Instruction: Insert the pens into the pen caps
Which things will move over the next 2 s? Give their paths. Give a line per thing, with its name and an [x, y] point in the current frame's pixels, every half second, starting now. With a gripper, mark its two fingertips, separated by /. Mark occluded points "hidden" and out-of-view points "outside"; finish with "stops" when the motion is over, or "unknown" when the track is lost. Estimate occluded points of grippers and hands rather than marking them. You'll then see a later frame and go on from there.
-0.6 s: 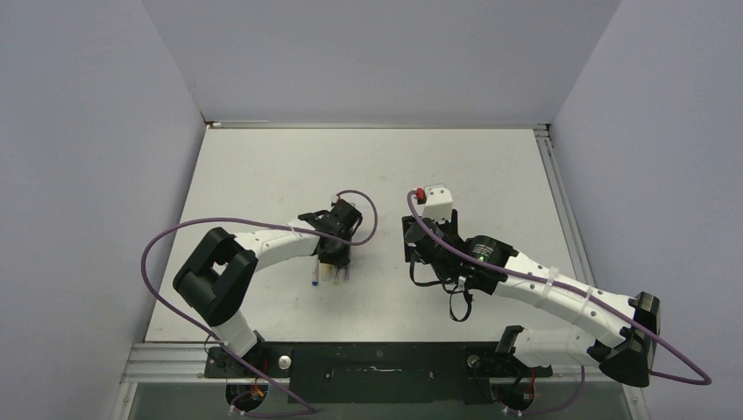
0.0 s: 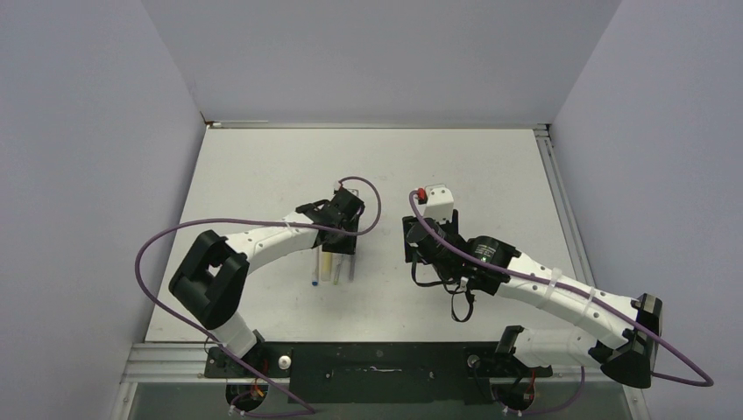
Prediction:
robot's left gripper: [341, 251]/[350, 252] [336, 229]/[350, 231] [310, 213]/[344, 219] [298, 219]/[332, 228] [298, 223]/[329, 235]
robot's right gripper: [411, 241]/[432, 238] [410, 238]/[441, 233] [418, 228]/[454, 224] [430, 216]/[468, 218] [432, 214]/[469, 217]

